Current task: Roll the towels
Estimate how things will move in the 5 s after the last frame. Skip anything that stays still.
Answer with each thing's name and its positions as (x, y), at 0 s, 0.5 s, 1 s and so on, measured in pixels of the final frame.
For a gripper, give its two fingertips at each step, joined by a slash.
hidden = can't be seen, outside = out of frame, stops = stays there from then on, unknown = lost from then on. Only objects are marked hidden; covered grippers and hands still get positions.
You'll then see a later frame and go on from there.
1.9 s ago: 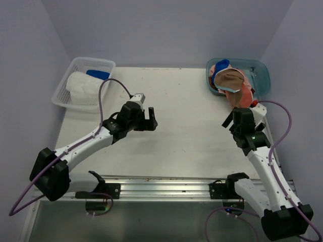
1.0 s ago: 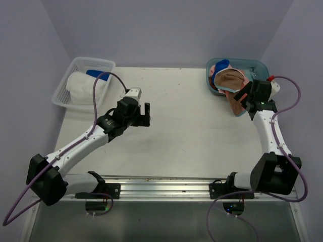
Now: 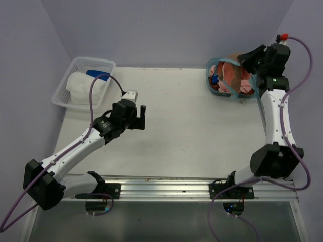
orange and brown bear towel: (233, 74) (215, 98) (198, 123) (190, 134) (190, 134) (187, 135) (179, 131) (177, 129) (181, 130) (178, 131) (175, 130)
robot's left gripper: (126, 119)/(144, 121) (119, 118)/(137, 117) (132, 122)/(149, 122) (156, 126)/(171, 129) (174, 121)/(188, 127) (178, 124)/(178, 124) (170, 118)/(172, 119) (166, 118)/(167, 118) (159, 115)/(159, 115) (133, 114)/(133, 114) (135, 123)/(135, 123)
robot's right gripper: (239, 58)/(239, 58) (219, 60)/(219, 60) (194, 120)/(205, 121) (201, 139)/(211, 141) (202, 143)/(213, 148) (193, 146)/(206, 151) (186, 140)/(189, 141) (192, 141)/(192, 141) (207, 145)/(207, 145) (219, 137)/(219, 137) (203, 138)/(215, 142)

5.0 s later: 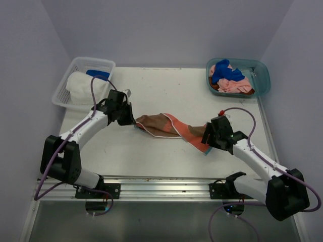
orange and brown bear towel: (175, 130) (175, 129) (176, 129) (177, 130) (176, 129) (174, 128) (171, 126) (175, 122) (166, 123) (165, 123) (161, 122)
robot's left gripper: (135, 123)/(135, 123) (136, 124)/(136, 124) (134, 120)/(134, 120) (133, 119)/(133, 119) (134, 120)/(134, 120) (134, 120)/(134, 120) (134, 120)/(134, 120) (130, 122)/(130, 122) (124, 117)/(124, 117) stops
robot's right gripper: (203, 141)/(215, 145) (204, 147)/(204, 147) (217, 122)/(217, 122) (207, 121)/(211, 122) (200, 149)/(208, 150) (201, 147)/(201, 147) (208, 127)/(208, 127) (215, 105)/(221, 107) (201, 132)/(211, 135) (188, 132)/(197, 134) (185, 132)/(185, 132)

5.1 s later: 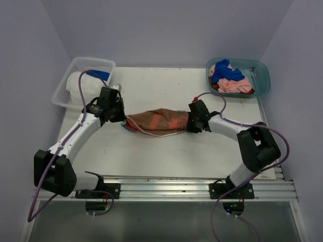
orange and brown bear towel: (159, 122) (160, 122) (162, 121) (164, 119) (178, 105) (168, 118) (168, 118) (168, 118) (170, 117) (172, 112) (152, 120)
robot's left gripper: (126, 118)/(126, 118) (127, 118)/(127, 118) (127, 117)/(127, 117) (126, 117)/(126, 117) (121, 107)/(121, 107) (125, 116)/(125, 116) (124, 115)/(124, 115) (124, 116)/(124, 116) (124, 114)/(124, 114) (120, 96)/(120, 96) (103, 92)/(103, 92)
robot's right gripper: (187, 131)/(187, 131) (192, 120)/(194, 120) (196, 124)/(207, 128) (201, 116)/(201, 116) (217, 95)/(217, 95) (205, 111)/(212, 113) (203, 134)/(211, 136) (201, 133)/(204, 134) (208, 129)/(208, 129) (225, 108)/(225, 108) (252, 112)/(252, 112)

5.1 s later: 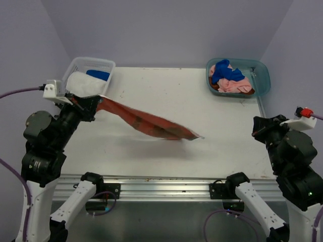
orange and brown bear towel: (147, 123) (117, 133) (105, 136) (104, 136) (111, 135) (125, 134) (158, 135) (160, 138) (159, 138) (159, 137) (160, 126)
robot's left gripper: (100, 95)/(100, 95) (106, 109)/(106, 109) (103, 105)/(103, 105) (97, 102)/(97, 102) (96, 103)/(96, 103) (101, 106)/(101, 106) (119, 120)/(119, 120) (118, 119)/(118, 119) (117, 118)/(117, 118) (117, 118)/(117, 118) (115, 106)/(115, 106)
robot's right gripper: (256, 116)/(256, 116) (221, 135)/(221, 135) (172, 143)/(177, 142) (126, 150)/(134, 146) (125, 151)/(126, 150) (159, 134)/(159, 134) (198, 151)/(198, 151) (190, 153)/(198, 154) (186, 156)/(195, 156) (189, 156)/(190, 156) (206, 129)/(206, 129)

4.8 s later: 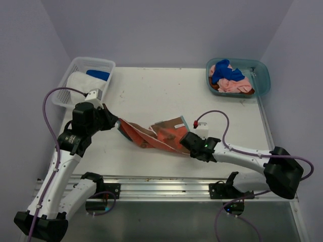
orange and brown bear towel: (158, 136) (161, 115) (164, 126) (165, 141) (167, 137) (166, 133) (165, 135) (164, 137) (164, 139) stops
robot's left gripper: (117, 118)/(117, 118) (109, 95)/(109, 95) (101, 108)/(101, 108) (115, 121)/(115, 121) (122, 121)/(122, 121) (121, 116)/(121, 116) (118, 118)/(118, 118) (117, 126)/(117, 126) (117, 129)/(117, 129) (118, 129)/(118, 129) (109, 133)/(118, 129)
robot's right gripper: (196, 151)/(197, 151) (218, 110)/(218, 110) (237, 117)/(238, 117) (221, 134)/(222, 134) (212, 119)/(212, 119) (211, 114)/(211, 114) (212, 125)/(212, 125) (212, 130)/(212, 131) (212, 134)/(212, 134) (212, 135)/(212, 135) (212, 140)/(214, 140)

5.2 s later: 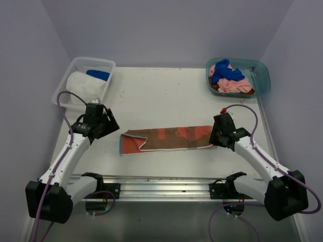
robot's left gripper: (107, 132)/(118, 127) (128, 136)/(138, 134) (137, 138)/(149, 137) (138, 137)/(147, 136) (141, 134)/(141, 134) (137, 135)/(140, 135) (134, 138)/(149, 135) (138, 140)/(149, 137) (142, 139)/(145, 139) (143, 136)/(143, 136) (132, 139)/(132, 139)

